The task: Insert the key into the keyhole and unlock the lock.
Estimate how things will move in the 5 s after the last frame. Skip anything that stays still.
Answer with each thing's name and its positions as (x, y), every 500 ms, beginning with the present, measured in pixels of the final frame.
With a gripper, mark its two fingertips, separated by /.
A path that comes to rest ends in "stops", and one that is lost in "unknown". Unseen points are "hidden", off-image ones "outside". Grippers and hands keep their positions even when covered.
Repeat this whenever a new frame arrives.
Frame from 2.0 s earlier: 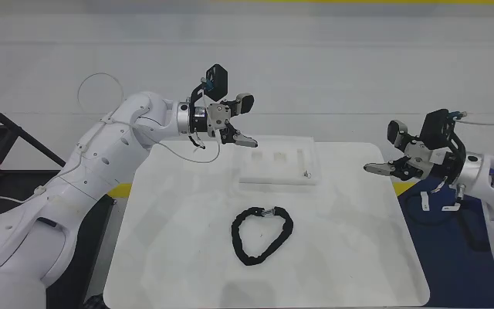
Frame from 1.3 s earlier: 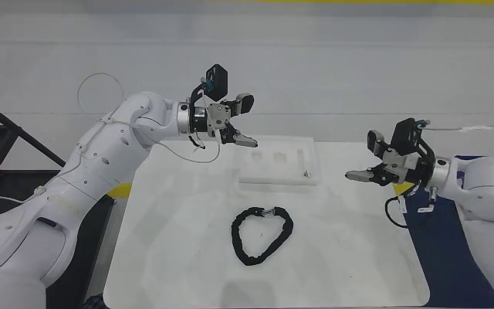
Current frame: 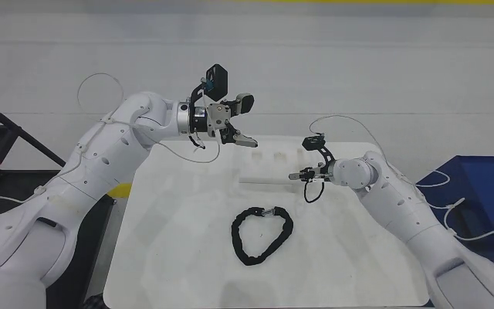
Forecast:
small metal key: (306, 175) (306, 175) hidden (306, 175) (306, 175) (306, 175) (306, 172) (305, 167) (306, 165) (316, 175) (329, 174)
right gripper: (289, 177)/(318, 165) (287, 178)/(316, 165) (285, 179)/(313, 166) (286, 177)/(312, 166) (292, 174)/(310, 167) (300, 173)/(308, 170) (303, 172)/(307, 170) (302, 167)/(306, 164) (304, 165)/(307, 162) (317, 176)/(320, 171) (331, 175)/(334, 169)

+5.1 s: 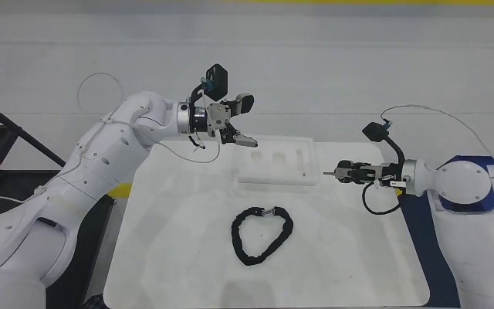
small metal key: (332, 174) (332, 174) (332, 174) (332, 174) (332, 174) (332, 174) (332, 174) (332, 174) (332, 174) (332, 180) (331, 194)
black chain lock: (262, 234) (262, 234) (262, 234) (262, 234) (262, 234) (262, 234) (262, 234) (262, 234) (262, 232) (265, 226) (270, 216)
left gripper: (256, 144)/(252, 99) (257, 152)/(246, 111) (260, 189)/(250, 154) (264, 201)/(255, 169) (264, 207)/(258, 174) (265, 220)/(261, 187) (266, 230)/(264, 198) (268, 221)/(266, 203) (272, 211)/(271, 202) (278, 207)/(277, 198) (283, 208)/(283, 198)
right gripper: (334, 175)/(337, 168) (334, 175)/(337, 168) (334, 175)/(337, 168) (334, 175)/(337, 168) (334, 175)/(337, 168) (334, 175)/(337, 168) (334, 175)/(337, 168) (334, 175)/(337, 168) (334, 175)/(337, 168) (334, 180)/(337, 174) (333, 195)/(335, 188)

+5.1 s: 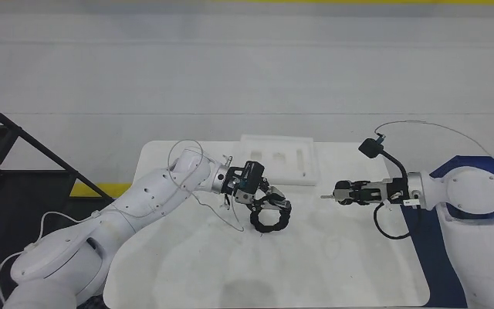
small metal key: (330, 197) (326, 199) (323, 201) (320, 203) (320, 201) (320, 199) (318, 199) (319, 197) (321, 194) stops
black chain lock: (271, 214) (273, 211) (273, 204) (278, 200) (283, 200) (285, 201) (286, 201) stops
left gripper: (284, 208)/(284, 198) (286, 204)/(286, 195) (286, 197)/(286, 188) (293, 192)/(294, 184) (300, 192)/(301, 184) (303, 193)/(306, 185) (304, 193)/(306, 185) (305, 192)/(307, 183) stops
right gripper: (333, 198)/(335, 191) (329, 200)/(332, 193) (326, 203)/(328, 196) (323, 205)/(326, 198) (322, 204)/(325, 197) (322, 202)/(325, 195) (320, 202)/(323, 195) (320, 199)/(323, 193) (322, 197)/(325, 190) stops

